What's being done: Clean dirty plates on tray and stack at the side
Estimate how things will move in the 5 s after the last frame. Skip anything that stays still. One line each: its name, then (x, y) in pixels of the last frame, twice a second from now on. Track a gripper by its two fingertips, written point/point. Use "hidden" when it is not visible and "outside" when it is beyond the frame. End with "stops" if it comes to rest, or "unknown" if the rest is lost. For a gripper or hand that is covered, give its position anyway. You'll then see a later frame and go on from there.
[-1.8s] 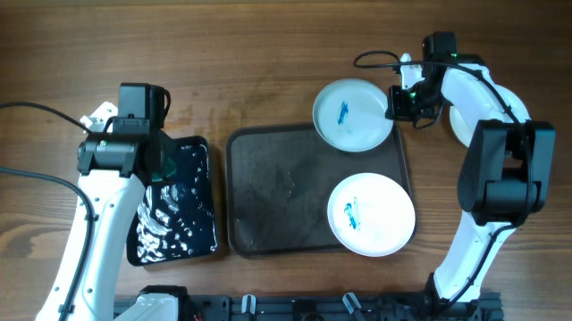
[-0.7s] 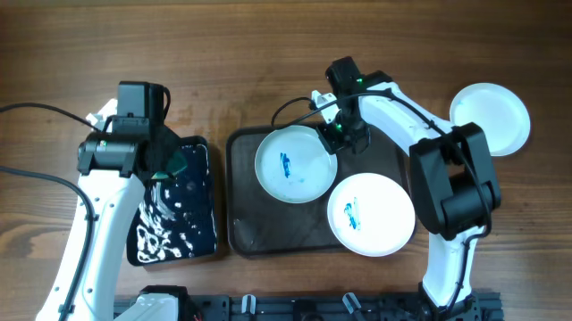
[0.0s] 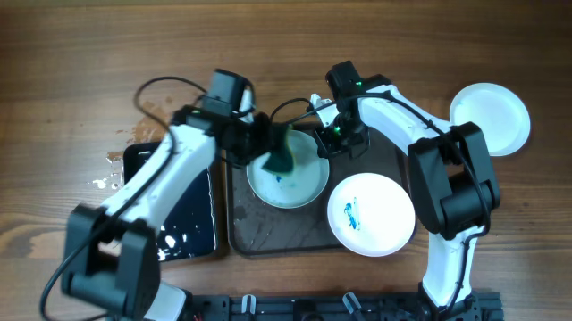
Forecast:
pale blue-white plate: (288, 169) (287, 170) (275, 172) (284, 174) (278, 171) (274, 169) (279, 170) (281, 174) (283, 177) (283, 177) (296, 153)
green and yellow sponge: (279, 152) (293, 167) (262, 170) (295, 177) (276, 173) (259, 166) (266, 164) (262, 173) (279, 181) (245, 183) (186, 180)
robot's left gripper: (276, 145)/(276, 145) (296, 164)/(296, 164) (245, 168)/(245, 168) (313, 177)/(313, 177) (263, 166)/(263, 166) (236, 155)/(236, 155) (291, 152)/(291, 152) (247, 167)/(247, 167) (294, 176)/(294, 176) (252, 165)/(252, 165) (153, 168)/(153, 168)
robot's right gripper: (321, 155)/(321, 155) (320, 157)/(320, 156) (310, 161)/(310, 161) (320, 160)/(320, 160) (314, 161)/(314, 160) (308, 162)/(308, 162) (317, 163)/(318, 163) (315, 163)/(315, 163) (317, 164)/(318, 164) (317, 164)/(318, 164) (330, 135)/(331, 135)

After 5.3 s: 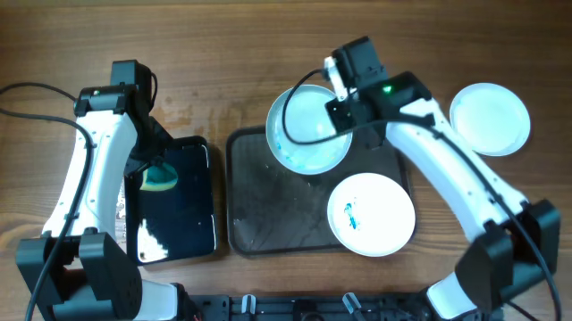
pale blue-white plate: (309, 129) (305, 137) (310, 131) (313, 127) (309, 134) (395, 91) (480, 104) (490, 120) stops
robot's right gripper: (346, 111)/(346, 111) (326, 112)/(326, 111) (306, 115)/(306, 115) (303, 108)/(303, 107) (326, 117)/(326, 117) (409, 98)/(409, 98) (533, 143)/(533, 143) (489, 131)/(509, 164) (401, 133)/(440, 160) (388, 221)/(412, 242) (395, 199)/(422, 221)

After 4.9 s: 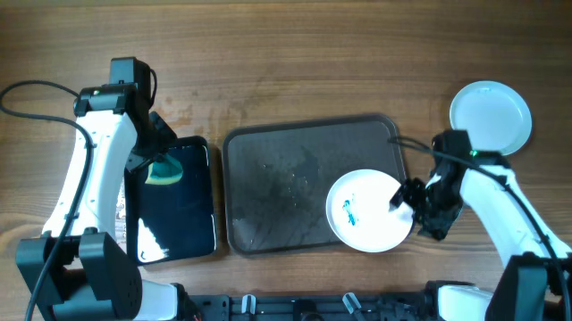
white plate: (369, 210) (369, 210) (369, 210) (365, 207) (350, 193) (340, 180) (338, 177) (327, 176) (331, 178) (318, 180) (296, 180)
green and yellow sponge: (164, 170) (164, 170) (164, 171) (164, 171) (166, 171) (219, 169) (343, 167) (314, 169) (341, 183) (326, 183) (280, 176)
robot's left gripper: (154, 156)/(154, 156) (154, 156)/(154, 156) (154, 157)/(155, 156) (155, 157)/(155, 157) (156, 157)/(156, 157) (187, 147)/(187, 147) (345, 159)/(345, 159) (316, 169)/(316, 169) (344, 179)/(344, 179) (306, 159)/(306, 159) (277, 168)/(277, 168)
robot's right gripper: (391, 211)/(417, 233) (394, 215)/(413, 230) (394, 212)/(415, 227) (396, 205)/(409, 213) (388, 198)/(395, 203) (376, 189)/(377, 189) (374, 190)/(375, 190) (370, 192)/(370, 193) (369, 193)/(369, 194) (367, 192)/(367, 193) (356, 188)/(376, 199)

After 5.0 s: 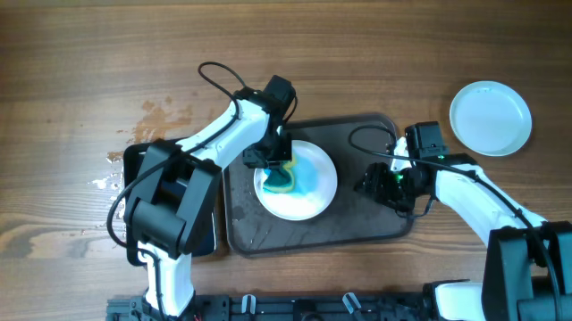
white plate: (296, 180) (323, 191) (305, 202) (291, 197) (282, 186) (306, 183) (316, 171) (346, 149) (366, 128) (351, 111) (353, 113)
green and yellow sponge: (280, 176) (307, 181) (296, 195) (283, 194) (274, 187) (290, 186) (256, 183) (226, 173) (202, 165) stops
robot's left gripper: (277, 168)/(277, 168) (306, 176)/(307, 176) (296, 191)/(296, 191) (277, 187)/(277, 187) (279, 173)/(279, 173) (307, 179)/(307, 179) (242, 161)/(242, 161) (196, 153)/(196, 153) (197, 149)/(197, 149) stops
robot's right gripper: (356, 188)/(376, 199) (351, 185)/(361, 191) (341, 198)/(342, 198) (332, 195)/(333, 195) (325, 184)/(345, 196) (342, 195)/(342, 195) (340, 193)/(341, 193) (399, 161)/(399, 161) (401, 116)/(401, 116) (356, 91)/(356, 91) (374, 128)/(375, 128)

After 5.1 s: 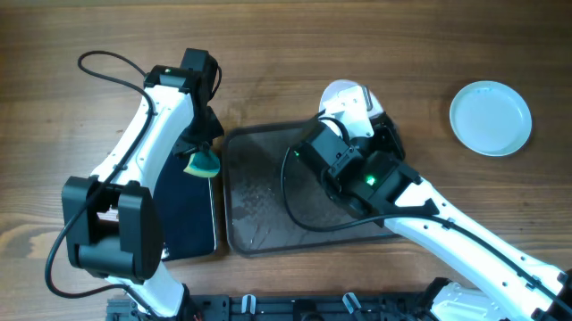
white plate: (355, 114) (377, 115) (469, 107) (485, 121) (489, 117) (493, 112) (492, 115) stops
green and yellow sponge: (202, 164) (202, 165) (201, 166) (201, 167) (201, 168) (200, 169) (194, 168) (189, 173) (189, 202) (176, 196) (176, 196)
robot's left gripper: (197, 148)/(197, 148) (197, 149)/(197, 149) (197, 151)/(197, 151) (196, 153)/(196, 153) (196, 154)/(196, 154) (195, 155)/(196, 155) (196, 155)/(196, 155) (170, 156)/(170, 156) (177, 188)/(184, 184) (145, 147)/(170, 135) (108, 184)/(141, 172)
robot's right gripper: (385, 114)/(386, 114) (376, 103)/(376, 103) (508, 132)/(508, 132) (512, 152)/(512, 154) (520, 144)/(520, 145) (491, 139)/(492, 141) (490, 140)/(494, 146) (484, 79)/(501, 87) (450, 96)/(474, 101) (484, 102)/(554, 85) (455, 154)/(521, 117)

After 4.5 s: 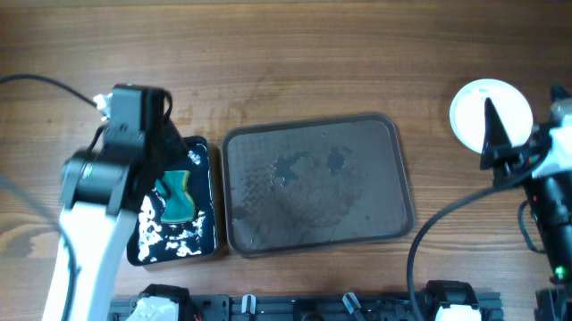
robot's left gripper: (145, 147)/(170, 135) (108, 184)/(141, 172) (96, 191)/(153, 170) (92, 183)/(149, 162) (68, 171)/(115, 159) (107, 165)/(146, 154) (143, 177)/(180, 165) stops
robot's right gripper: (484, 102)/(554, 85) (455, 154)/(521, 117) (450, 177)/(504, 132) (450, 177)/(504, 132) (450, 177)/(504, 132) (450, 177)/(504, 132) (450, 177)/(504, 132) (450, 177)/(504, 132) (436, 192)/(490, 145) (374, 193)/(421, 156) (376, 184)/(418, 159)

